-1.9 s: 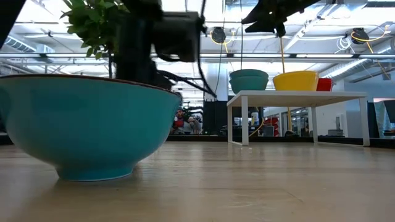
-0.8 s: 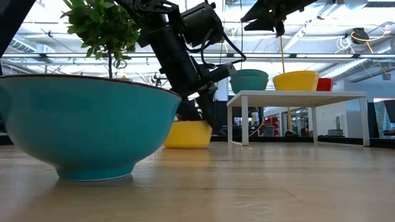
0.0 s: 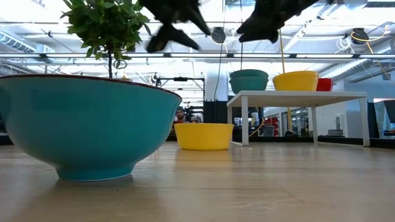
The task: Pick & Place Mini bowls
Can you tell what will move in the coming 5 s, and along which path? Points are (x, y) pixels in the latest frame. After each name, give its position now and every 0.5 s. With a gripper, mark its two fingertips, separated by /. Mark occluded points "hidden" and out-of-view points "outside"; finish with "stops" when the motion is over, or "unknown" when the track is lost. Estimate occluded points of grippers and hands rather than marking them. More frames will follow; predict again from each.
yellow bowl: (204, 136) (204, 136) (204, 136) (208, 135) (216, 121) (226, 77) (256, 43) (283, 55) (293, 63) (295, 69) (296, 74)
robot's left gripper: (206, 50)/(214, 36) (176, 9)/outside (174, 5)/outside (174, 1)/outside (174, 1)/outside (174, 2)/outside (174, 6)/outside stops
robot's right gripper: (238, 33)/(240, 40) (213, 65)/(210, 70) (215, 119)/(206, 117) (219, 136)/(212, 132) (229, 141)/(229, 141) (223, 76)/(223, 76) (251, 44)/(251, 44) (274, 55)/(274, 55) (283, 62)/(283, 62) (283, 70)/(283, 70) (282, 70)/(283, 71)

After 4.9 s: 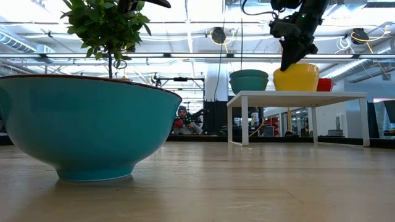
yellow bowl: hidden hidden hidden hidden hidden hidden hidden hidden (339, 25) (287, 30) (286, 57)
robot's left gripper: (174, 7)/outside (173, 7)/outside (172, 5)/outside (154, 13)/outside (139, 26)/(144, 13) (142, 29)/(148, 17) (142, 29)/(149, 17) (142, 29)/(149, 18) (143, 30)/(149, 18) (146, 27)/(153, 15) (154, 21)/(161, 8)
robot's right gripper: (282, 70)/(283, 71) (282, 64)/(285, 66) (291, 33)/(291, 40) (390, 23)/(377, 38) outside outside outside outside (309, 41)/(309, 41) (279, 33)/(279, 33) (295, 59)/(295, 59)

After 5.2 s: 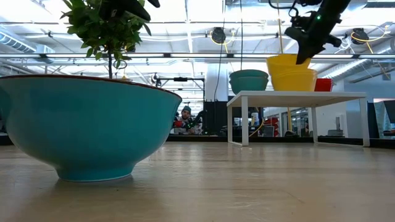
yellow bowl: (289, 65) (290, 68) (292, 72) stops
teal ceramic bowl: (88, 126) (88, 126) (88, 126) (88, 126) (112, 127) (152, 129) (193, 130) (203, 131) (206, 132) stops
robot's left gripper: (154, 21)/(161, 8) (154, 21)/(160, 8) (153, 20)/(160, 7) (126, 36)/(136, 17) (95, 108)/(106, 98) (77, 142)/(80, 141) (159, 134)/(160, 134) (191, 129)/(192, 129) stops
robot's right gripper: (297, 64)/(297, 64) (300, 69)/(300, 69) (292, 57)/(295, 57) (284, 36)/(288, 39) (282, 34)/(285, 36) (282, 34)/(285, 36) (282, 34)/(285, 36) (273, 31)/(275, 36) (262, 35)/(262, 40) (257, 43)/(255, 50) (256, 47)/(254, 54)

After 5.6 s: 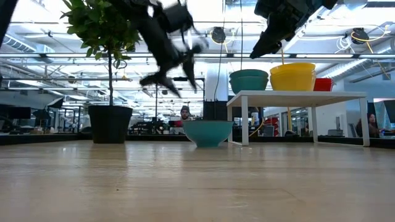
teal ceramic bowl: (207, 133) (207, 133) (207, 133) (207, 133) (213, 126) (222, 45) (238, 48) (248, 67) (251, 70) (250, 75) (250, 78)
robot's left gripper: (184, 104)/(198, 96) (180, 11)/outside outside outside outside outside stops
robot's right gripper: (255, 50)/(252, 56) (244, 76)/(240, 81) (239, 116)/(233, 113) (226, 131)/(220, 124) (218, 129)/(218, 128) (220, 38)/(220, 38) (232, 41)/(232, 41) (241, 62)/(241, 62) (244, 65)/(244, 65) (244, 65)/(244, 65) (245, 55)/(248, 56)

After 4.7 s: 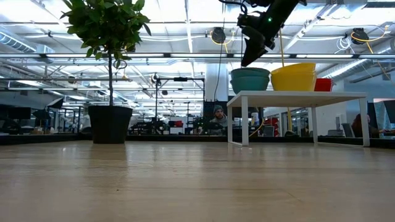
robot's left gripper: outside outside outside outside (119, 1)/outside (117, 27)/(122, 9) (120, 52)/(122, 31) (114, 63)/(114, 43) (117, 69)/(118, 52) (118, 71)/(120, 56) (118, 71)/(120, 56)
robot's right gripper: (243, 65)/(245, 65) (260, 48)/(264, 46) (289, 63)/(294, 60) (287, 71)/(291, 68) (278, 37)/(282, 39) (289, 14)/(292, 17) (294, 17)/(295, 22) (299, 36)/(299, 41) (300, 61)/(300, 66) (296, 72)/(297, 78) (296, 65)/(296, 71)

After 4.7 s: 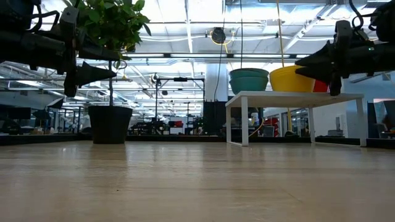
robot's left gripper: (118, 71)/(120, 56) (117, 67)/(119, 51) (106, 38)/(104, 19) (91, 19)/outside (88, 17)/outside stops

